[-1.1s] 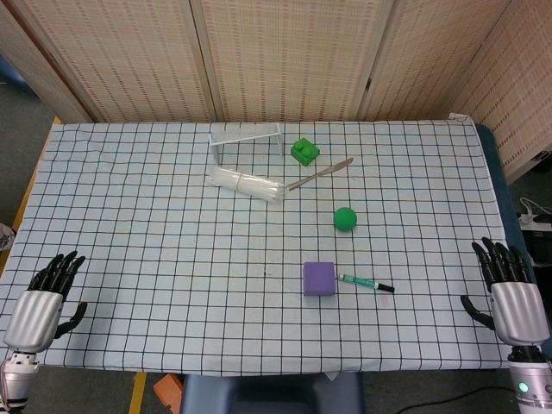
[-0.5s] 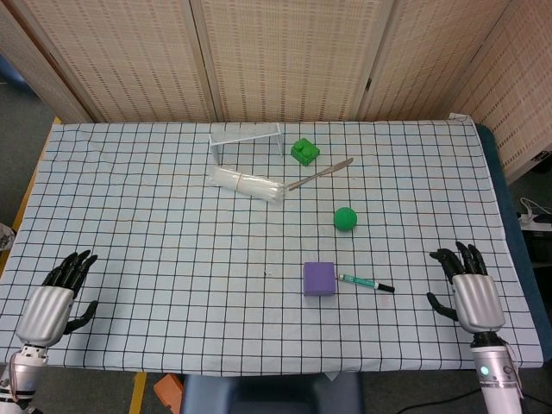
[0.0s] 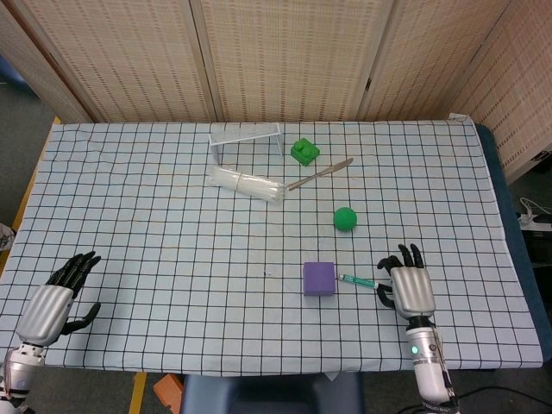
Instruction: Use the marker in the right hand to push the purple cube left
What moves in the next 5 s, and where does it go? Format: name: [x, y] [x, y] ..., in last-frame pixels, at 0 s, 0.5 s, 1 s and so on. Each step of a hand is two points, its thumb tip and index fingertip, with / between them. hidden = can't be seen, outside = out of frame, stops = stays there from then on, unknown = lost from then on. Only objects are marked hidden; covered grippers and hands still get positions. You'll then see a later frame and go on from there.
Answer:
right robot hand: [379, 285]/[379, 267] [366, 284]/[365, 269] [363, 285]/[362, 272] [360, 285]/[359, 273] [357, 285]/[355, 273] [356, 285]/[354, 275] [356, 287]/[354, 278] [356, 288]/[354, 279] [361, 285]/[360, 276] [365, 281]/[364, 270] [352, 281]/[349, 270]

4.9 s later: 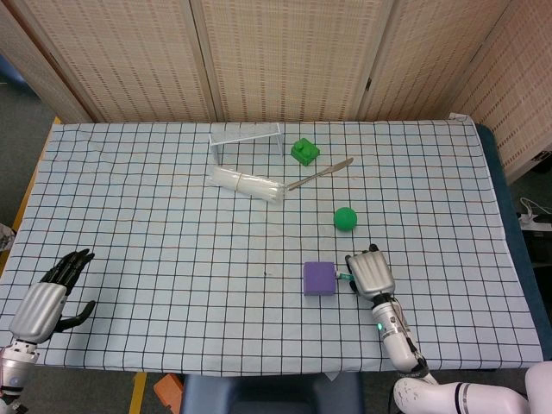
purple cube: [319, 279] [318, 279] [301, 273] [289, 269] [268, 268] [247, 266] [223, 266] [202, 266] [191, 267] stops
green marker with black cap: [363, 279] [362, 285] [345, 279] [332, 272] [312, 270] [289, 266] [265, 265] [244, 265] [241, 263] [257, 260] [330, 264]
right robot hand: [353, 280]/[350, 269] [350, 285]/[346, 274] [332, 280]/[327, 268] [320, 273]/[316, 261] [300, 271]/[295, 260] [276, 268]/[271, 258] [252, 267]/[246, 257] [230, 267]/[225, 257] [227, 266]/[221, 255] [243, 262]/[238, 251] [318, 267]/[313, 255]

